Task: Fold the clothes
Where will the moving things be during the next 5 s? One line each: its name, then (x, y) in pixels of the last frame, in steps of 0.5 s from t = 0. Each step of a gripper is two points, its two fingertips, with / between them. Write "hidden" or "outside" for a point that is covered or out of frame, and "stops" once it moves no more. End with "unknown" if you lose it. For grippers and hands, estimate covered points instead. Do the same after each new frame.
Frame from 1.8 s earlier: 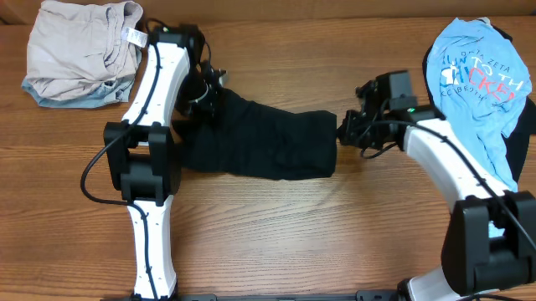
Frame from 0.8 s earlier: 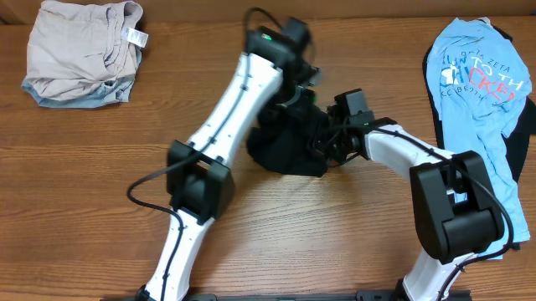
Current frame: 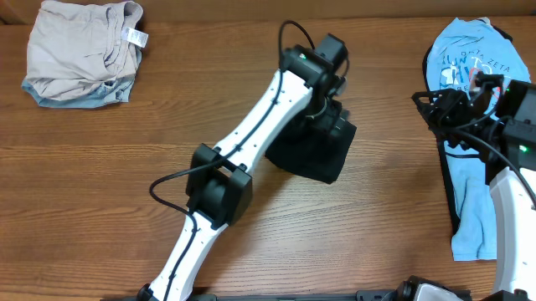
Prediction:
black garment: (310, 144) (315, 138) (315, 138) (315, 138) (315, 138) (315, 139) (316, 140) (318, 140) (322, 144) (325, 147) (319, 144)
robot's left gripper: (308, 122)/(341, 134) (338, 145)/(373, 165) (334, 114)/(372, 133) (293, 122)/(294, 122) (325, 155)/(325, 156) (355, 163)/(355, 163) (308, 97)/(309, 97) (325, 106)/(325, 106) (356, 145)/(356, 145) (306, 120)/(309, 121) (298, 149)/(301, 150)
robot's right gripper: (414, 97)/(419, 106) (450, 99)/(454, 110) (469, 105)/(472, 117) (466, 114)/(471, 126) (467, 116)/(473, 127) (467, 116)/(474, 128) stops

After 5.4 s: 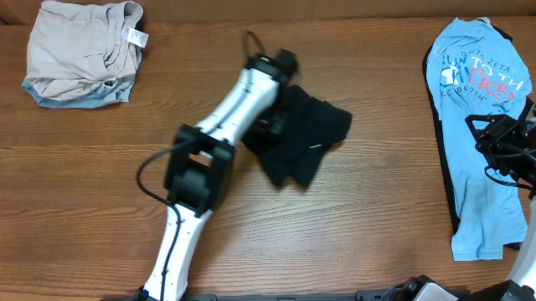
black garment: (297, 134) (278, 132) (260, 130) (254, 124) (253, 115) (245, 90) (126, 40) (38, 35) (56, 39) (71, 41) (72, 39)
robot's left gripper: (247, 128)/(266, 136) (214, 102)/(243, 113) (250, 121)/(280, 139) (249, 128)/(278, 149) (256, 130)/(257, 130) (236, 92)/(238, 93) (126, 35)/(128, 35) (43, 30)/(45, 29) (54, 35)/(57, 34) (53, 21)/(94, 8) outside
robot's right gripper: (467, 119)/(475, 132) (468, 119)/(475, 132) (466, 120)/(474, 133) (465, 121)/(473, 135) (465, 120)/(474, 134) (464, 122)/(473, 136) (467, 125)/(477, 140) (469, 127)/(480, 142) (469, 127)/(480, 142) (469, 126)/(480, 142) (492, 116)/(509, 133)

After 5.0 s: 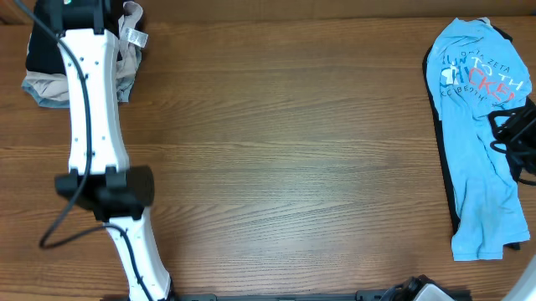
robot's left gripper: outside outside outside outside outside outside outside outside outside outside (38, 66)/(111, 55)
robot's right gripper: (492, 116)/(509, 133) (489, 120)/(516, 154) (493, 114)/(521, 149) (383, 103)/(429, 97) (369, 159)/(410, 151) (369, 173)/(409, 170) (373, 172)/(414, 168) stops

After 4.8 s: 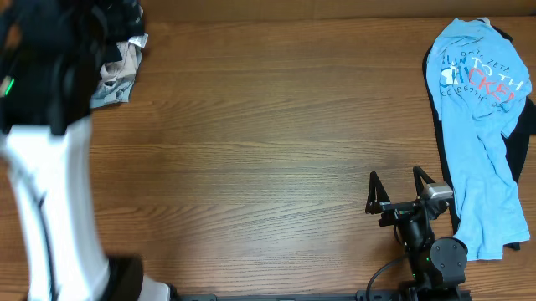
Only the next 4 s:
robot's left gripper: (48, 8)/outside (19, 162)/(92, 141) (97, 155)/(150, 148) (134, 170)/(175, 167) (139, 182)/(178, 174) stops

